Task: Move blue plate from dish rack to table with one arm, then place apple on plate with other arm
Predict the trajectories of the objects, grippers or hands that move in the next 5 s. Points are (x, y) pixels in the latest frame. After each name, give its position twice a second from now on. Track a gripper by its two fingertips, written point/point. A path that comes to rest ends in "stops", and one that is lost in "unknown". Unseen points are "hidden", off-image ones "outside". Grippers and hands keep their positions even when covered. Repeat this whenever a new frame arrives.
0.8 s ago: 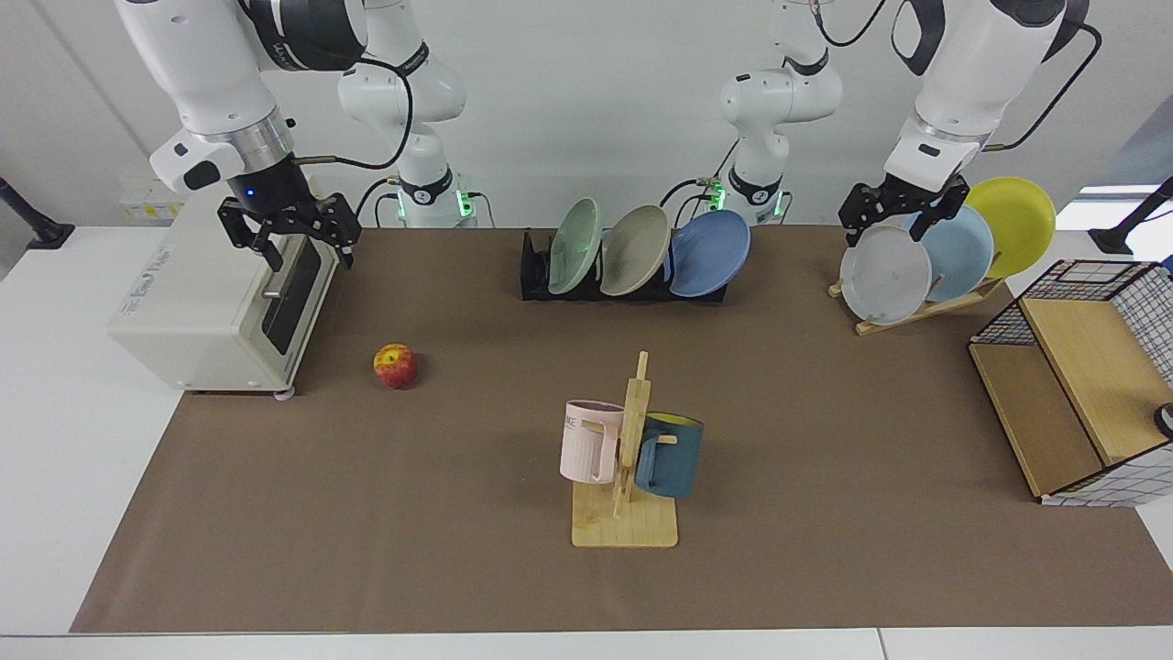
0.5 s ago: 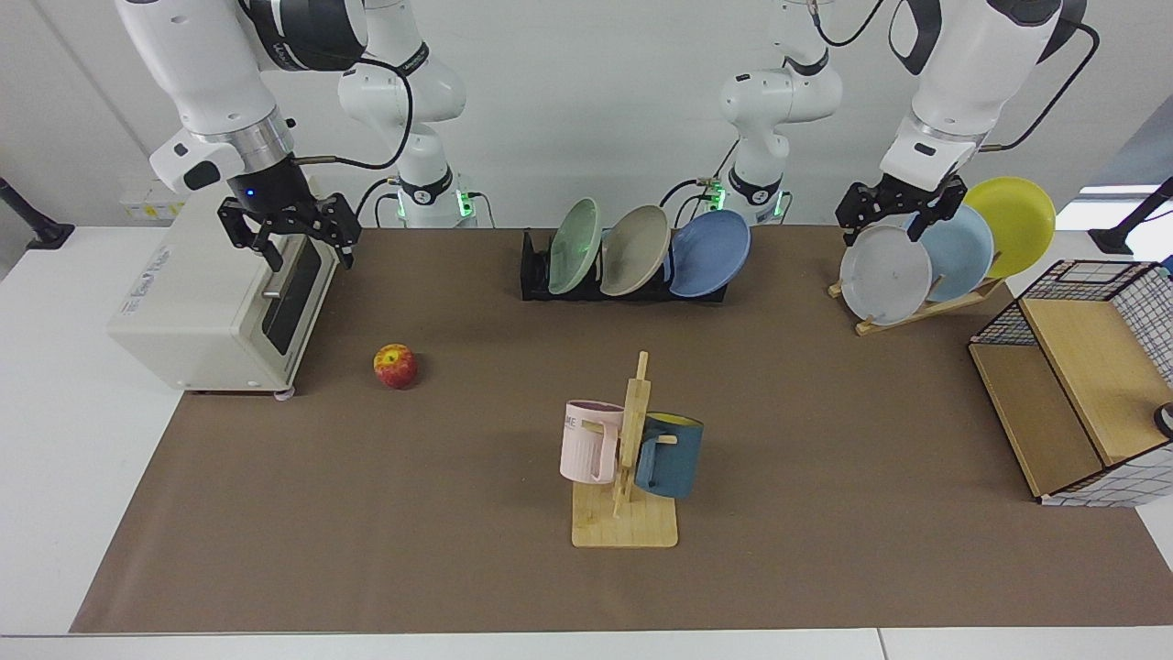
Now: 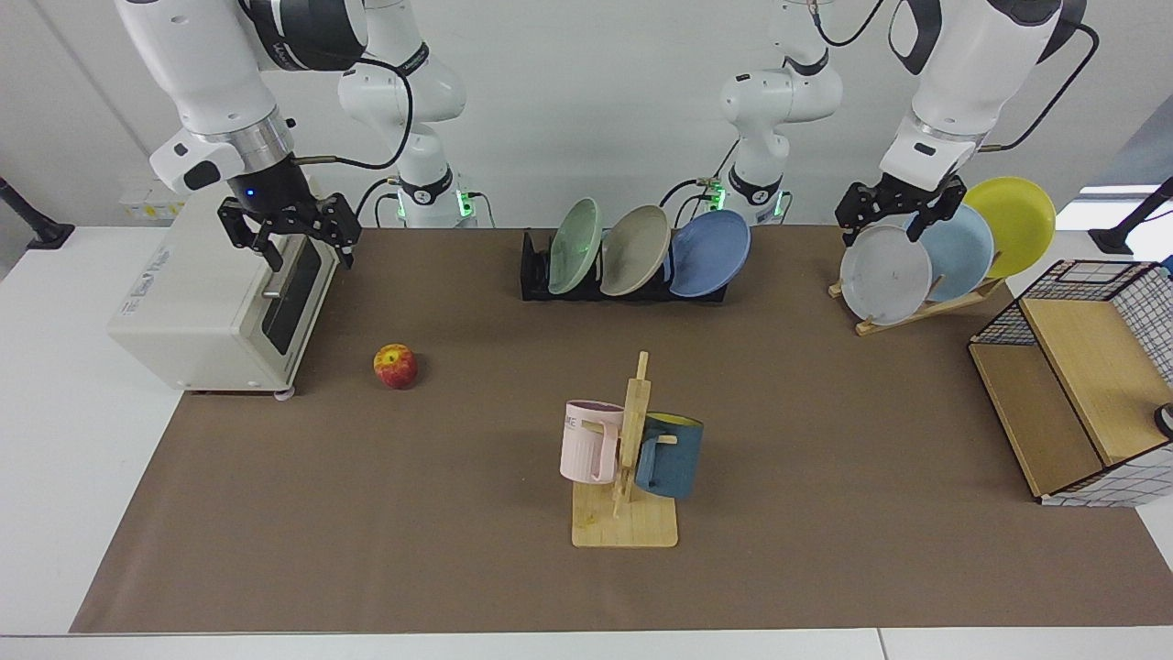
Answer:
blue plate: (707, 255) (707, 255) (707, 255) (707, 255) (707, 255) (707, 255) (716, 253) (747, 251) (763, 258) (654, 334) (622, 354)
robot's left gripper: (847, 242)/(906, 238) (847, 245)/(906, 242) (838, 245)/(897, 242) (752, 236)/(806, 225) (737, 246)/(786, 235) (729, 259)/(774, 251) (740, 251)/(747, 250) (790, 224)/(795, 223) (783, 266)/(788, 265) (700, 326)/(704, 325) (664, 349)/(668, 348)
robot's right gripper: (282, 267)/(347, 265) (282, 267)/(347, 265) (282, 267)/(347, 265) (282, 267)/(347, 265) (282, 267)/(347, 265) (282, 267)/(347, 265) (282, 267)/(347, 265) (282, 267)/(347, 265) (302, 288)/(366, 284) (346, 344)/(401, 340) (368, 362)/(419, 359)

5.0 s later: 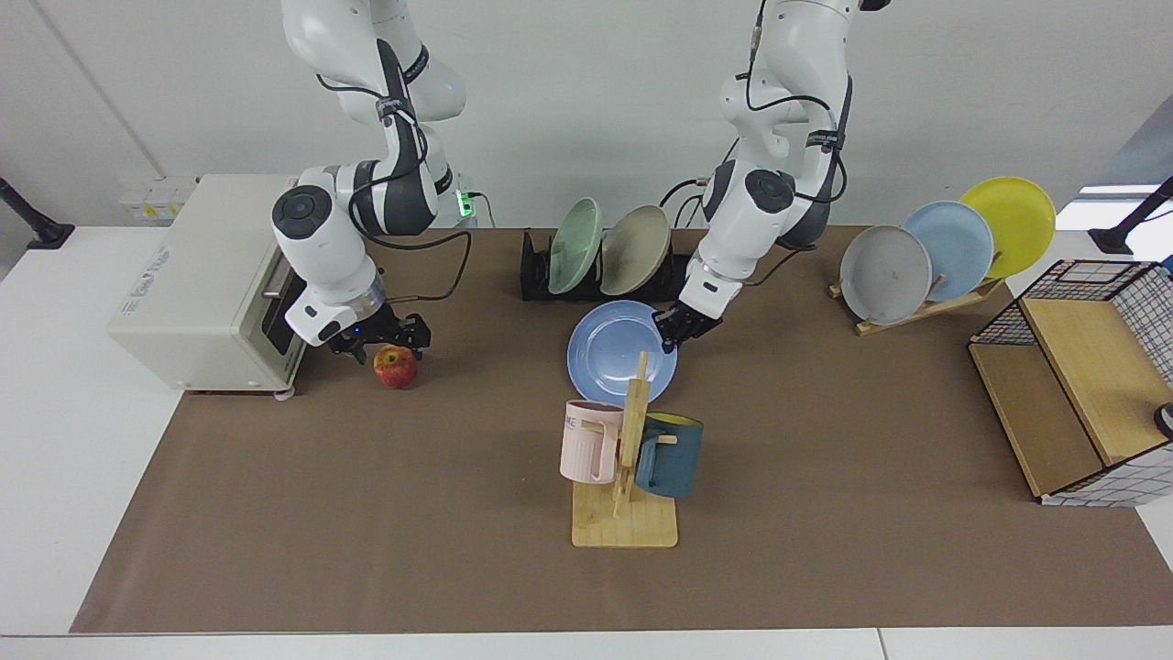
red apple: (394, 365) (394, 365) (394, 366) (395, 368) (410, 357) (442, 343) (508, 324) (579, 323) (610, 343) stops
robot's left gripper: (664, 349)/(668, 348) (651, 345)/(662, 344) (661, 340)/(705, 336) (750, 294)/(801, 284) (835, 265)/(890, 260) (853, 253)/(910, 250) (855, 246)/(911, 243) (855, 246)/(911, 242) (855, 246)/(911, 242) (855, 246)/(911, 242) (866, 238)/(925, 234)
robot's right gripper: (368, 362)/(419, 359) (372, 369)/(422, 366) (373, 368)/(422, 364) (376, 371)/(423, 368) (381, 371)/(419, 366) (436, 345)/(476, 343) (546, 315)/(585, 317) (587, 339)/(623, 342) (587, 348)/(630, 352) (580, 321)/(630, 325) (491, 317)/(549, 314)

